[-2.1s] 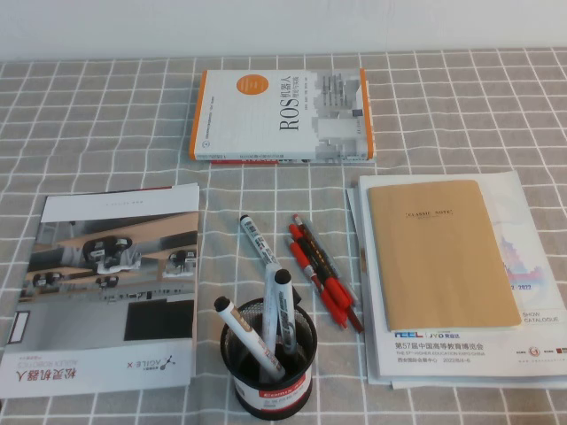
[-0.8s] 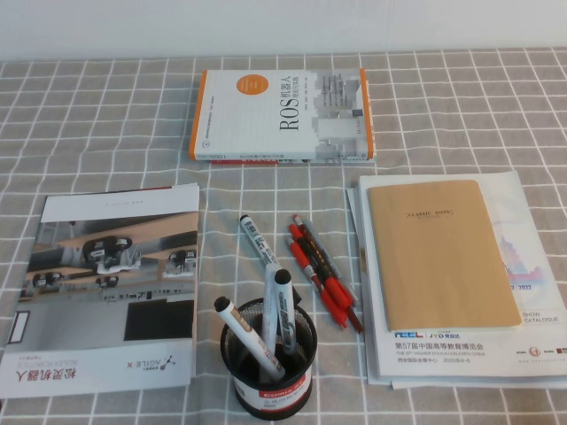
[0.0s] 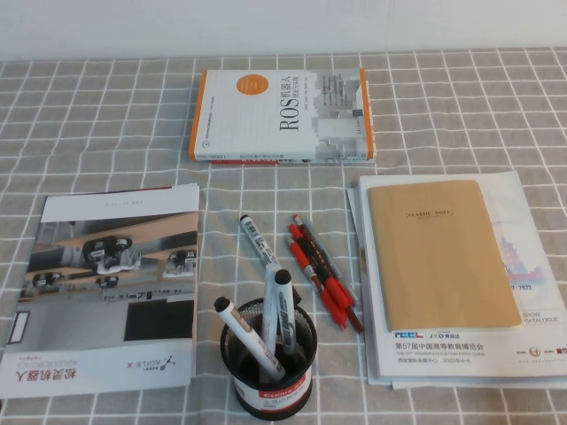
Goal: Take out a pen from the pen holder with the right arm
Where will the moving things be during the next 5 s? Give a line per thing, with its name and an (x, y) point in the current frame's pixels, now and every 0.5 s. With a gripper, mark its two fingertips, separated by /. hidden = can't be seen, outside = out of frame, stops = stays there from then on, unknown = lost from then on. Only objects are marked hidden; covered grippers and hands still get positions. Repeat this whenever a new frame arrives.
black robot gripper: outside outside outside (475, 297)/(478, 281) (342, 307)/(363, 282) (280, 309)/(317, 277) (270, 300)/(315, 268) (263, 288)/(311, 261) (266, 288)/(309, 265) (262, 286)/(303, 263) (265, 282)/(305, 260)

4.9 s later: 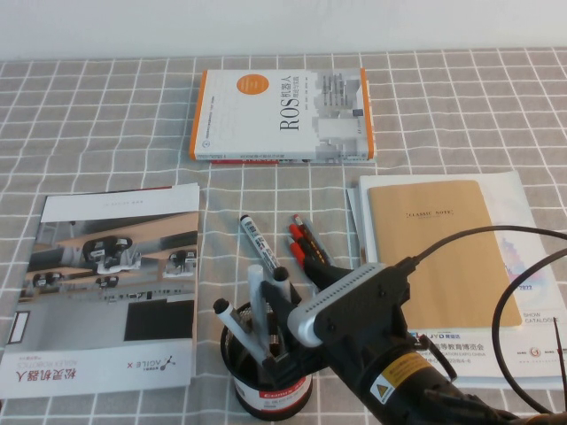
white marker with black cap: (285, 321) (293, 324) (296, 321) (298, 316) (318, 287) (349, 243) (380, 198) (375, 200) (342, 223) (312, 229) (296, 253)
black mesh pen holder: (269, 359) (270, 359) (275, 354) (281, 349) stops
white marker with brown label: (252, 343) (252, 343) (257, 338) (262, 332) stops
white paint marker: (260, 321) (260, 321) (267, 317) (274, 312) (283, 313) (292, 317) (302, 322) stops
black robot gripper: (263, 283)/(305, 260) (274, 279)/(307, 261) (275, 272)/(302, 258) (274, 265)/(294, 255) (293, 230)/(311, 221) (324, 176)/(343, 166) (355, 122)/(375, 112) (350, 119)/(364, 109) (307, 159)/(310, 147) (269, 173)/(265, 158) (248, 213)/(240, 197)

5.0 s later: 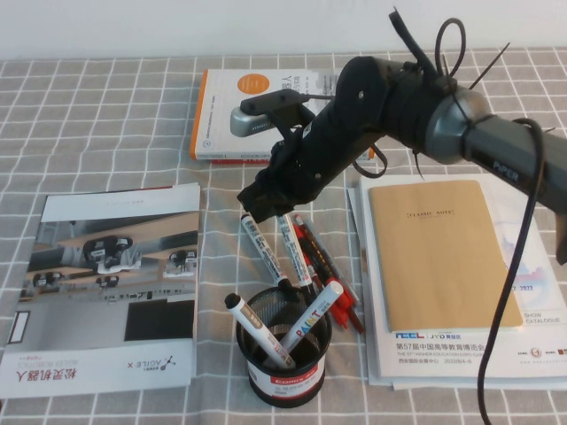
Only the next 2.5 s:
black robot gripper: (248, 213)/(240, 197) (249, 215)/(239, 198) (252, 220)/(238, 196) (279, 196)/(261, 173) (377, 235)/(353, 200) outside

